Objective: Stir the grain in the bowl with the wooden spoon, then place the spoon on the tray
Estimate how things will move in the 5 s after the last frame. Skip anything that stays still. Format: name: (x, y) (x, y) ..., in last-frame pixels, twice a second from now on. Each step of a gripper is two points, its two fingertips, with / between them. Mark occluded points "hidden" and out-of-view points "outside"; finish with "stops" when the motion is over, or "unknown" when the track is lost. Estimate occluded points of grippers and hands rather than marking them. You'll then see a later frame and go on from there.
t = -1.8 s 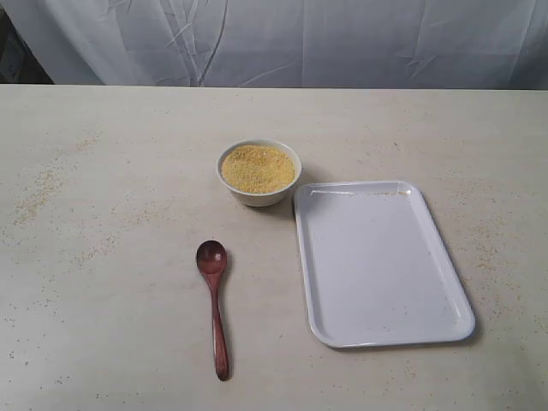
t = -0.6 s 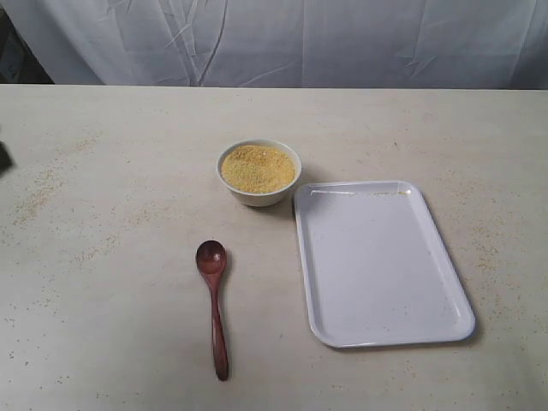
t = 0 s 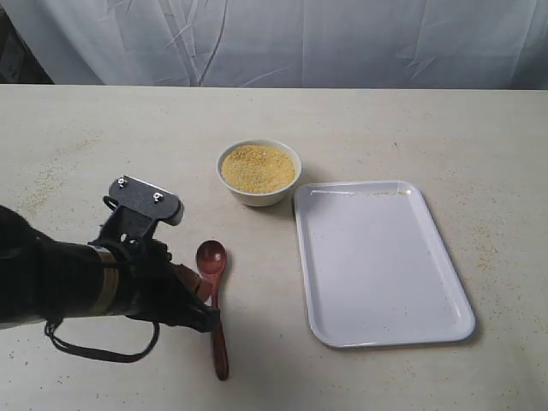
dark red wooden spoon: (214, 308) (208, 311) (202, 246) (196, 181) (193, 142) hidden hidden (219, 140) hidden (223, 146) hidden
robot's left gripper: (184, 280)/(211, 295) (194, 300)/(231, 327) (179, 300)/(186, 306) (185, 126)/(187, 135) (198, 150)/(198, 158) (215, 160)/(213, 168) (213, 150)/(211, 158) (223, 130)/(221, 139) (210, 155)/(207, 163) (213, 149)/(210, 157) (199, 117)/(195, 125)

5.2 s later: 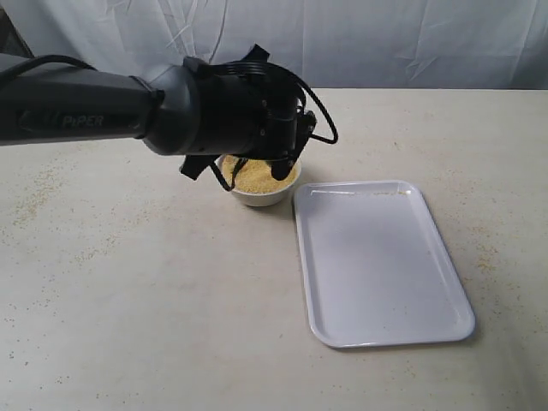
dark red wooden spoon: hidden (215, 122) (305, 129) (384, 235) (379, 240) stops
robot's left gripper: (213, 112)/(208, 120) (211, 105)/(205, 113) (291, 125)/(291, 135) (380, 237)/(385, 244) (366, 183)/(383, 215) (203, 150)/(203, 151) (106, 311)/(106, 312) outside outside outside outside

